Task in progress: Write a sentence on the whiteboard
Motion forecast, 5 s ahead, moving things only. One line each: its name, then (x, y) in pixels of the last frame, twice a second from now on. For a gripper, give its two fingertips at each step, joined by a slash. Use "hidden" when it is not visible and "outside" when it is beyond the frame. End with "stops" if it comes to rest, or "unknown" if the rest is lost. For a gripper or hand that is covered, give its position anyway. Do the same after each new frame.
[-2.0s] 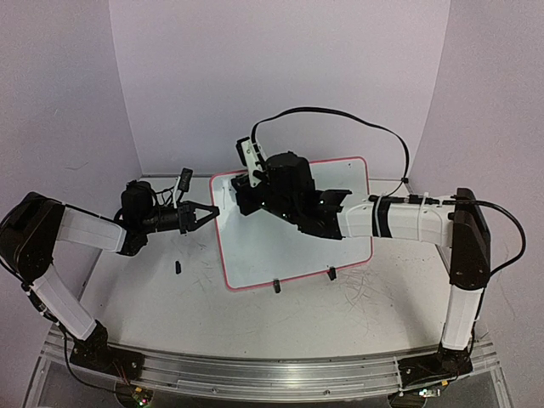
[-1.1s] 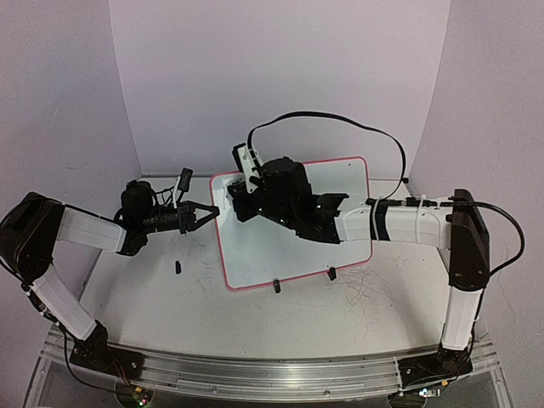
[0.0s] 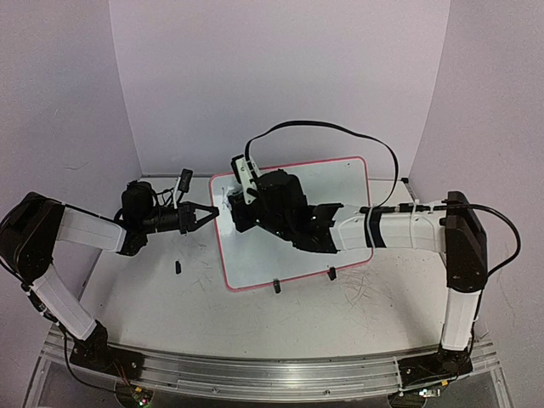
whiteboard marker: (234, 198) (242, 201) (243, 191) (242, 185) (243, 183) (245, 184) (244, 184) (242, 185) (243, 197) (247, 194) (252, 181)
right gripper: (228, 198)/(232, 195) (236, 202)/(240, 199) (236, 192)/(240, 188) (236, 185)/(240, 182) (237, 183)/(242, 179) (238, 184)/(243, 180) (237, 184)/(241, 180) (236, 186)/(240, 183) (237, 198)/(242, 195) (241, 195)/(246, 191) (246, 181)/(250, 178)

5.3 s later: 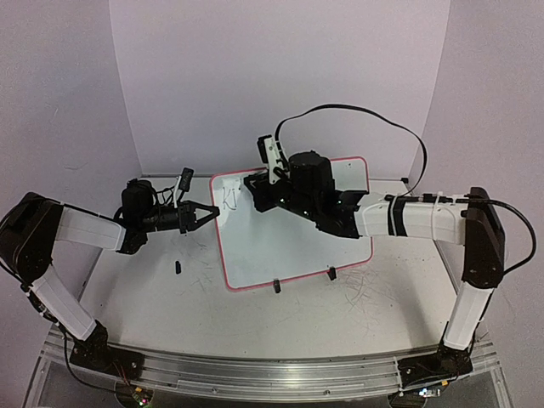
whiteboard marker: (250, 180) (249, 180) (249, 185) (249, 195) (248, 191) (249, 187) (251, 184) (255, 185) (260, 187) (261, 184) (260, 180)
right gripper: (244, 180)/(248, 177) (243, 180)/(248, 177) (243, 186)/(247, 182) (243, 196)/(247, 192) (242, 192)/(246, 189) (244, 188)/(248, 184) (245, 184)/(249, 180) (250, 185)/(254, 182) (254, 187)/(259, 183) (255, 184)/(259, 181) (254, 180)/(258, 177)

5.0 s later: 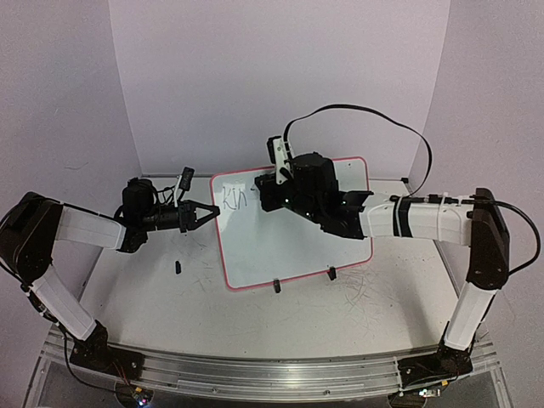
whiteboard marker: (260, 180) (258, 183) (259, 184) (261, 184) (262, 175) (262, 181) (264, 192) (268, 184) (267, 177) (266, 179) (266, 184)
right gripper: (254, 180)/(258, 177) (252, 184)/(257, 180) (254, 184)/(258, 181) (255, 184)/(259, 181) (256, 175)/(260, 171) (256, 181)/(260, 178) (258, 192)/(263, 189) (262, 185)/(266, 181) (261, 177)/(265, 174) (260, 180)/(264, 177) (260, 185)/(264, 181)

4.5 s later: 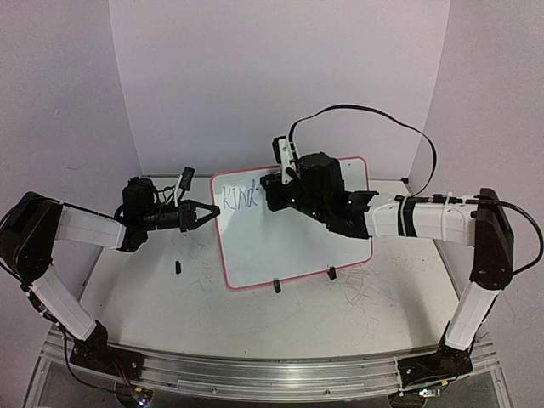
whiteboard marker: (266, 179) (266, 184) (266, 188) (268, 181) (270, 188) (274, 189) (277, 184) (277, 184) (278, 185) (277, 182) (276, 180)
right gripper: (260, 180)/(264, 177) (260, 185)/(264, 181) (260, 189)/(264, 186) (263, 181)/(267, 178) (264, 189)/(268, 185) (268, 190)/(272, 186) (271, 184)/(275, 181) (271, 184)/(276, 181) (272, 185)/(276, 181) (271, 183)/(275, 179) (270, 181)/(274, 177)

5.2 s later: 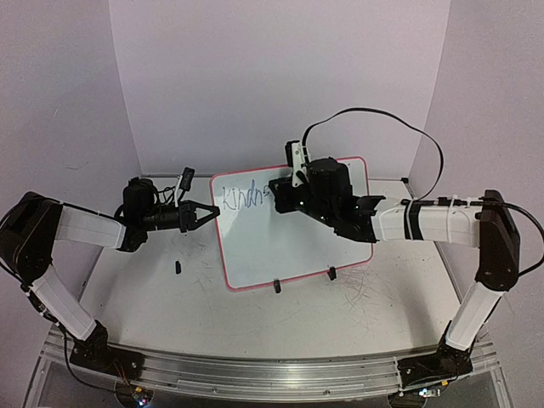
whiteboard marker: (275, 184) (276, 193) (287, 182) (287, 179) (283, 179) (284, 185) (287, 191) (284, 191) (295, 181) stops
right gripper: (269, 184)/(273, 180) (270, 194)/(275, 190) (281, 182)/(285, 178) (281, 180)/(286, 177) (277, 180)/(282, 176) (278, 185)/(282, 182) (281, 191)/(286, 188) (278, 191)/(282, 187) (289, 181)/(293, 178) stops

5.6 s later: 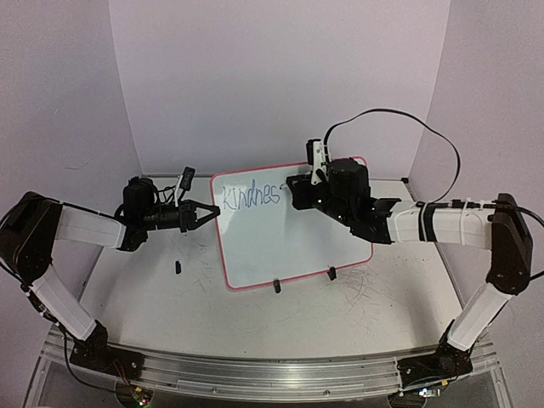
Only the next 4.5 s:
whiteboard marker: (292, 179) (294, 183) (297, 187) (296, 190) (292, 189) (346, 170) (340, 173) (329, 177) (321, 179) (317, 179)
left gripper: (219, 207)/(220, 212) (219, 207)/(220, 212) (219, 207)/(220, 212) (219, 207)/(220, 212) (219, 207)/(220, 212) (218, 205)/(218, 210) (214, 193)/(214, 198) (210, 180)/(210, 183) (211, 185)/(211, 192) (212, 191)/(212, 200)
right gripper: (286, 180)/(291, 177) (289, 184)/(293, 180) (291, 187)/(295, 183) (290, 191)/(295, 187) (286, 189)/(290, 185) (338, 170)/(342, 165) (333, 173)/(337, 168) (322, 177)/(327, 173) (314, 179)/(319, 175) (310, 180)/(314, 176)

